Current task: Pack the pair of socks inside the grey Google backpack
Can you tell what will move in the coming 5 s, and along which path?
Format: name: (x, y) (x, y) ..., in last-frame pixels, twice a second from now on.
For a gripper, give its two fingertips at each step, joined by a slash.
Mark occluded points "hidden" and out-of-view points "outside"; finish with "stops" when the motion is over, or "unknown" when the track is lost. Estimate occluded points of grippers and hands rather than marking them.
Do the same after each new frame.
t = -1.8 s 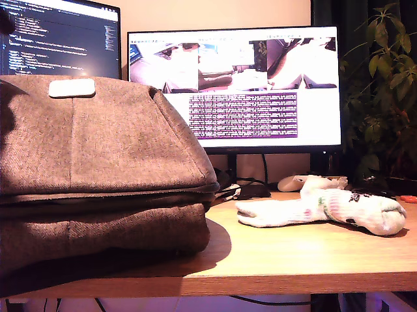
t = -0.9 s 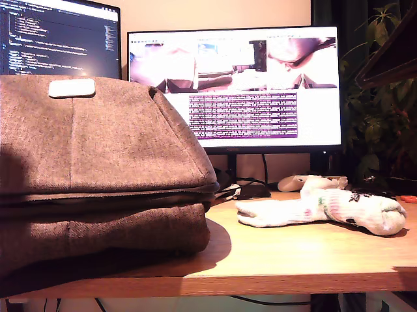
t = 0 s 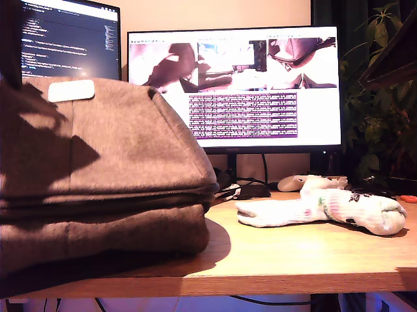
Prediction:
grey backpack: (94, 172) (90, 174) (91, 171) (103, 162) (109, 158) (111, 157) (109, 155) (105, 152) (100, 138) (96, 123) (95, 120)
left gripper: (14, 90)/(21, 86) outside outside (2, 83)/(9, 59) (10, 84)/(16, 49) (14, 79)/(18, 45) outside outside outside outside outside
right gripper: (366, 90)/(360, 81) (369, 83)/(363, 74) (362, 84)/(356, 74) (282, 49)/(277, 38) (188, 63)/(192, 32) (153, 98)/(158, 65) (147, 96)/(152, 72) (141, 86)/(150, 65) (136, 54)/(143, 37) outside outside

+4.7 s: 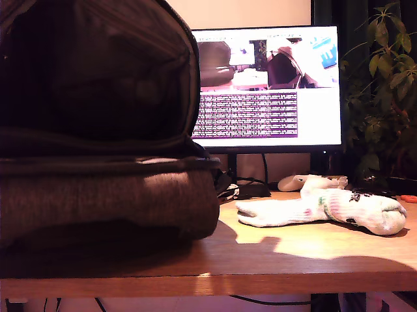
left gripper: outside outside outside outside (68, 19)/(71, 9) (75, 16)/(78, 8) (78, 17)/(81, 8) (79, 17)/(82, 9) (80, 18)/(82, 9) (81, 18)/(84, 9) (85, 16)/(87, 8)
right gripper: outside outside outside outside (127, 10)/(134, 1) outside (365, 88)/(407, 78) (361, 154)/(405, 148) (359, 193)/(398, 185) (362, 213)/(392, 206) (372, 213)/(381, 207)

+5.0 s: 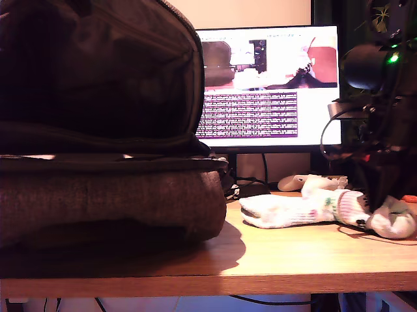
grey backpack: (98, 118) (100, 118) (101, 117) (109, 113) (111, 112) (113, 111) (113, 111) (113, 111) (113, 112) (113, 115) (114, 118)
pair of white patterned socks: (332, 210) (349, 146) (365, 113) (304, 78) (213, 105) (164, 114) (129, 99) (94, 84) (87, 91) (88, 103) (83, 113)
left gripper: (85, 16)/(87, 8) (88, 14)/(91, 6) (91, 13)/(93, 5) (104, 6)/(107, 1) (106, 5)/(109, 0) outside outside outside outside outside outside
right gripper: (372, 213)/(381, 207) (377, 117)/(384, 112) (388, 97)/(396, 91) (349, 52)/(355, 42) (262, 68)/(262, 56) (202, 81)/(204, 67) (161, 71)/(164, 60) (120, 62)/(123, 53) (112, 74)/(116, 67) (111, 91)/(117, 85) (105, 100)/(123, 98)

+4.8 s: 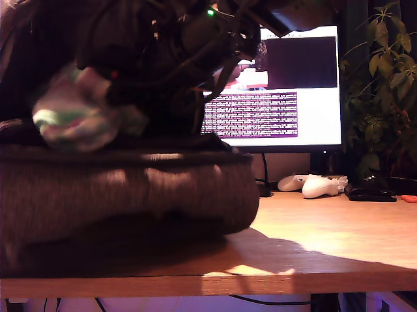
grey backpack: (113, 117) (115, 120) (116, 121) (116, 120) (116, 120) (116, 121) (121, 133) (122, 139) (122, 143) (120, 149) (122, 162)
pair of white patterned socks: (85, 112) (81, 114) (78, 115) (77, 113) (78, 114) (78, 114) (97, 127) (101, 134) (102, 139) (101, 145) (100, 150)
left gripper: outside outside outside outside outside outside (133, 29)/(135, 21) (135, 42)/(137, 34) (137, 53)/(139, 45) (134, 57)/(137, 49) (124, 52)/(132, 42)
right gripper: (108, 99)/(119, 94) (101, 100)/(131, 102) (102, 89)/(142, 101) (127, 61)/(166, 82) (180, 47)/(214, 69) (238, 51)/(269, 70) (279, 52)/(279, 49) (291, 58)/(285, 49) (294, 60)/(287, 52) (292, 58)/(286, 49) (291, 55)/(285, 46)

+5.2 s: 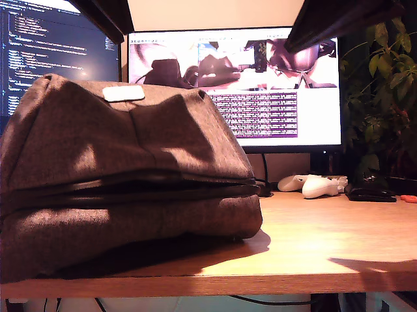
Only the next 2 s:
left gripper: (120, 43)/(132, 32) (149, 26)/(155, 23) (155, 3)/(160, 1) outside outside
right gripper: (291, 53)/(285, 45) (287, 29)/(281, 22) (313, 16)/(308, 10) (334, 21)/(330, 15) outside

